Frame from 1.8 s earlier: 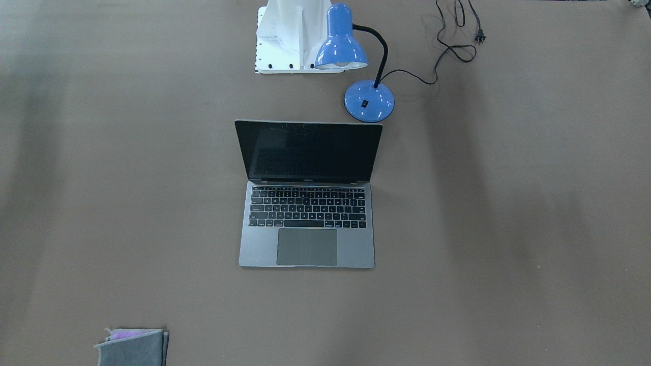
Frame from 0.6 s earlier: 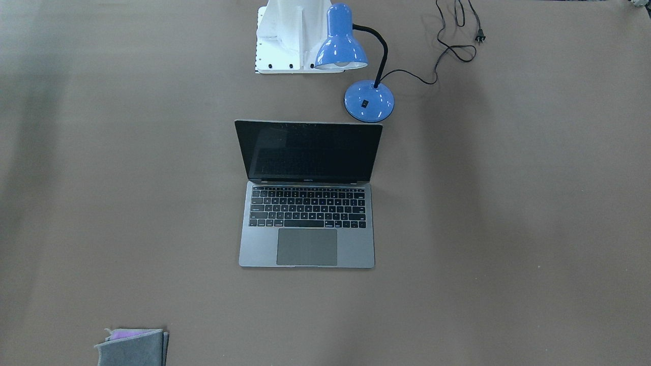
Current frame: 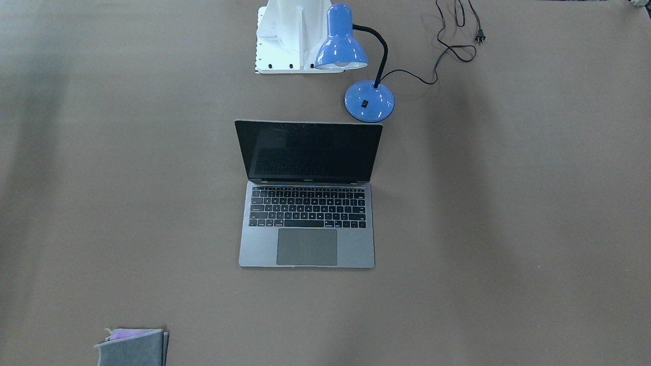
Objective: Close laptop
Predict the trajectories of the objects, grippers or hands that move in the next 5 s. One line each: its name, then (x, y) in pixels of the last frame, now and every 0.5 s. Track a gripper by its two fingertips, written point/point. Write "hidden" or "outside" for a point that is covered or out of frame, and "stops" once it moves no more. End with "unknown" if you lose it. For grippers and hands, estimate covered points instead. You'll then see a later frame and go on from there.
robot's left gripper: outside outside outside/(617, 115) (544, 138)/(516, 112) (471, 122)/(459, 108) (412, 98)/(412, 98) (381, 93)/(381, 93) (361, 97)/(361, 97) (360, 103)/(360, 103) (358, 113)/(358, 113) (362, 122)/(362, 122)
robot's right gripper: outside outside (16, 123)/outside (87, 113)/(63, 124) (121, 97)/(117, 99) (163, 91)/(163, 91) (212, 88)/(212, 88) (236, 89)/(236, 89) (242, 98)/(242, 98) (240, 110)/(240, 110) (244, 114)/(244, 114)

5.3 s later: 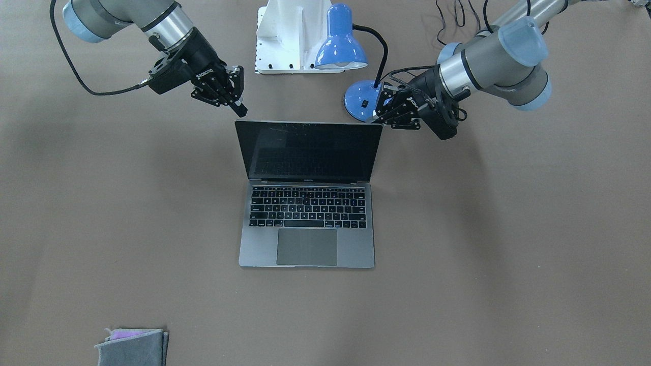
gray laptop: (308, 193) (308, 200) (307, 208) (307, 213) (307, 217) (307, 221) stops
robot's left gripper: (365, 126)/(365, 126) (368, 133)/(368, 133) (370, 149)/(370, 149) (371, 168)/(371, 168) (371, 187)/(371, 187) (372, 210)/(372, 210) (371, 228)/(371, 228) (367, 238)/(367, 238) (360, 231)/(360, 231) (399, 207)/(387, 203) (528, 190)/(495, 176)
robot's right gripper: (245, 115)/(245, 115) (246, 127)/(246, 127) (244, 150)/(244, 150) (242, 167)/(242, 167) (238, 190)/(238, 190) (239, 206)/(239, 206) (240, 219)/(240, 219) (237, 231)/(237, 231) (239, 229)/(239, 229) (199, 219)/(198, 219) (112, 205)/(86, 205)

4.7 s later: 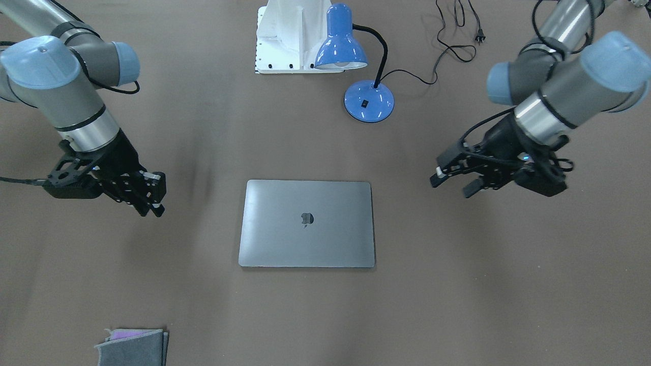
robot's left gripper: (457, 196)/(430, 187) (581, 188)/(546, 174) outside/(646, 159) outside outside outside outside stops
robot's right gripper: (163, 214)/(154, 214) (49, 186)/(5, 188) outside outside outside outside stops

